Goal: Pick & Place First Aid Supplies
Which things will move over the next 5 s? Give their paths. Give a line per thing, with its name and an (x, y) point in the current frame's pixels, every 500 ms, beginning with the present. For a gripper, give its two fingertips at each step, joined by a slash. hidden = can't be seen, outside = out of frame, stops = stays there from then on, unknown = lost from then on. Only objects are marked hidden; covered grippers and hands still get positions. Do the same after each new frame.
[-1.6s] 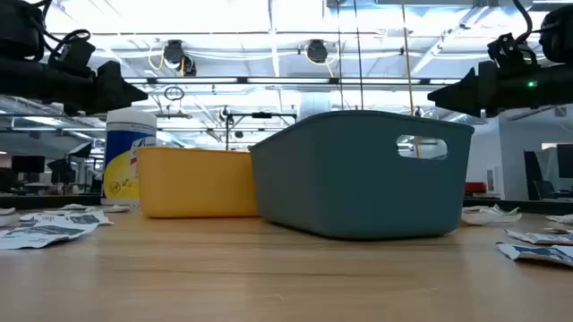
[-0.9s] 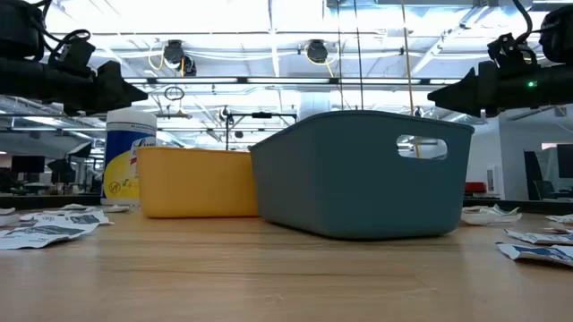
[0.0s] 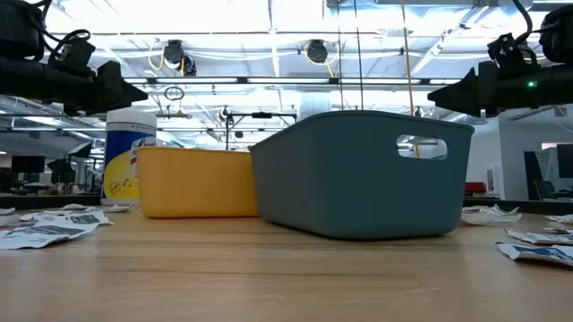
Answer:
robot's left gripper: (134, 103)/(150, 97) (134, 103)/(150, 97) (134, 104)/(150, 97) (134, 103)/(150, 97) (133, 103)/(150, 97) (126, 81)/(141, 76) (132, 70)/(153, 61) (114, 68)/(139, 56) (114, 68)/(144, 52) (128, 90)/(154, 77) (166, 117)/(185, 110)

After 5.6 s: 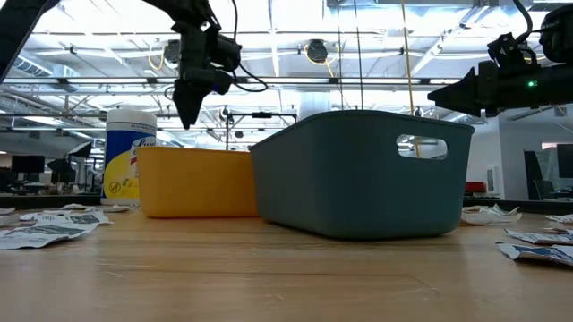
robot's left gripper: (186, 130)/(191, 126) (192, 142)/(196, 140) (187, 171)/(191, 172) (192, 195)/(198, 199) (194, 208)/(201, 212) (196, 211)/(199, 212) (201, 189)/(201, 189) (191, 153)/(191, 153) (228, 152)/(228, 152) (251, 167)/(251, 167) (259, 184)/(261, 184)

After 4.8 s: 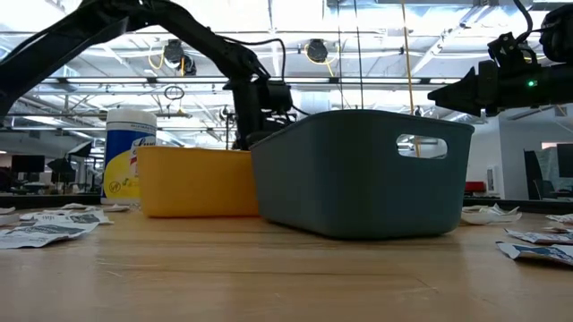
robot's left gripper: (258, 183)/(258, 183) (258, 178)/(264, 178) (249, 160)/(259, 158) (205, 145)/(214, 141) (165, 172)/(173, 168) (159, 189)/(174, 186) (151, 207)/(171, 207) (157, 211)/(164, 211) (167, 196)/(167, 196) (167, 175)/(167, 175) (203, 154)/(203, 154)

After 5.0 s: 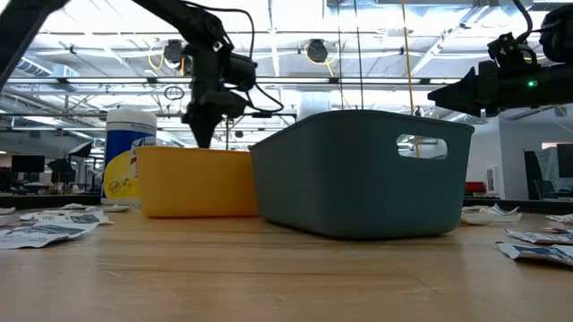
robot's left gripper: (203, 154)/(203, 154) (233, 150)/(233, 150) (255, 170)/(255, 170) (256, 179)/(260, 179) (250, 170)/(261, 169) (236, 157)/(251, 155) (204, 157)/(221, 154) (176, 164)/(193, 162) (146, 181)/(166, 182) (140, 201)/(160, 204) (140, 208)/(154, 210)

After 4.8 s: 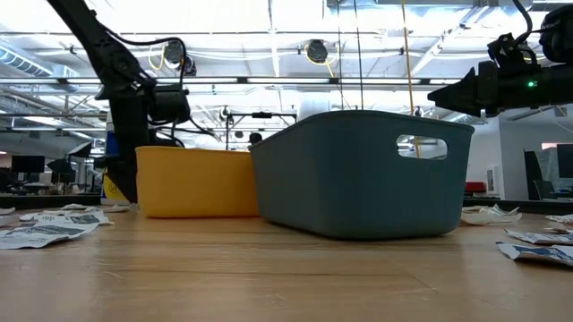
robot's left gripper: (138, 206)/(158, 208) (144, 209)/(149, 210) (149, 199)/(149, 199) (163, 159)/(163, 159) (162, 145)/(163, 145) (206, 149)/(206, 149) (245, 161)/(245, 161) (248, 183)/(248, 183) (248, 184)/(255, 184) (236, 159)/(251, 158) (203, 155)/(221, 154)

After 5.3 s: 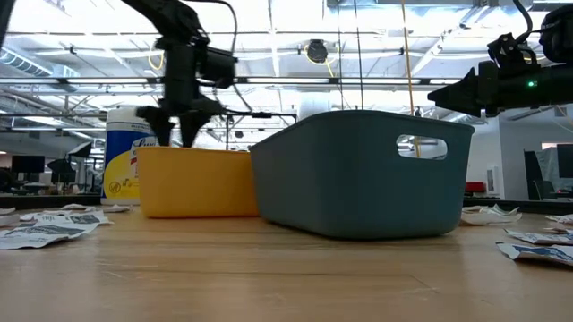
yellow plastic bin: (206, 182) (206, 182) (206, 182) (185, 170) (181, 175) (176, 181) stops
robot's left gripper: (163, 157)/(183, 157) (110, 161)/(133, 163) (97, 195)/(121, 198) (104, 207)/(125, 211) (109, 209)/(120, 211) (120, 193)/(120, 193) (144, 162)/(144, 162) (209, 153)/(209, 153) (240, 167)/(240, 167) (247, 173)/(251, 173) (234, 154)/(244, 152)

